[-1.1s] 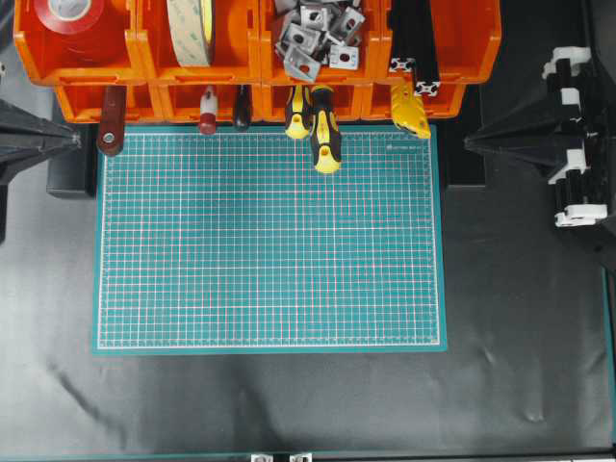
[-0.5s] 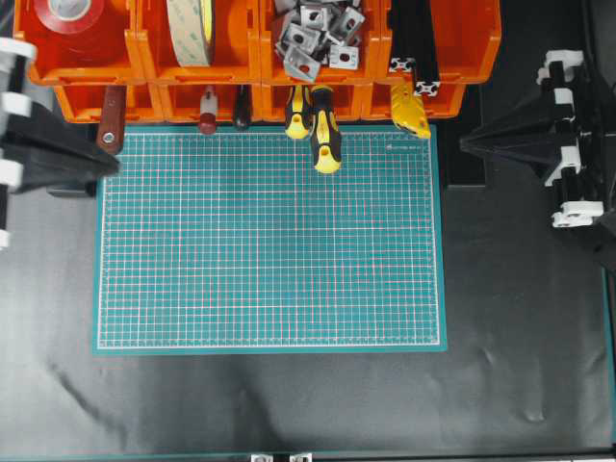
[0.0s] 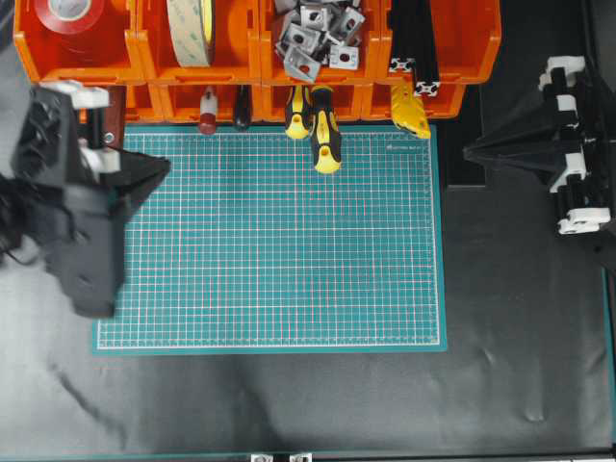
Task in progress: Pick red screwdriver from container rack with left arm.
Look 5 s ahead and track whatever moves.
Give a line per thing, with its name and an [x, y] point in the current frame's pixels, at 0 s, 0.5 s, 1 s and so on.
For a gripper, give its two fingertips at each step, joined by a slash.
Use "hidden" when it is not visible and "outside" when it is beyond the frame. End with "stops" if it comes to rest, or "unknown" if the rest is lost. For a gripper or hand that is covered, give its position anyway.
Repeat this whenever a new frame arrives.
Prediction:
red screwdriver: [209, 83] [209, 83] [209, 83] [209, 83] [209, 83] [212, 89] [217, 112] [226, 195] [235, 279] [271, 236] [286, 214]
robot's left gripper: [169, 159]/[170, 166] [204, 171]/[204, 176] [219, 161]/[219, 167] [218, 105]/[222, 172] [211, 86]/[215, 151] [213, 101]/[215, 137] [214, 129]/[217, 154] [161, 233]/[162, 260] [192, 340]/[187, 360] [259, 266]/[250, 284] [278, 232]/[269, 251]
robot's right gripper: [471, 159]/[470, 148] [480, 161]/[479, 150] [486, 165]/[485, 154] [488, 165]/[487, 154] [492, 165]/[491, 154] [492, 165]/[491, 154] [492, 165]/[491, 154] [492, 166]/[491, 155] [514, 156]/[513, 144] [521, 150]/[519, 139] [521, 148]/[520, 137]

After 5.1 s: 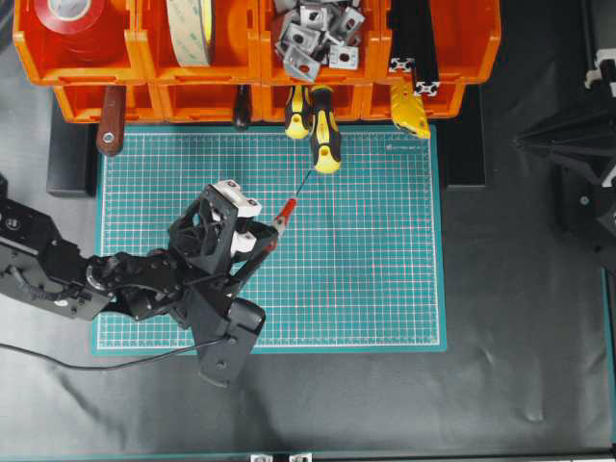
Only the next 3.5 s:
red screwdriver: [288, 212] [291, 220] [275, 225] [267, 221] stops
robot's left gripper: [278, 232]/[270, 251] [282, 241]/[273, 260] [281, 236]/[262, 293] [252, 226]/[249, 297] [126, 186]/[120, 269] [39, 125]/[27, 207] stops

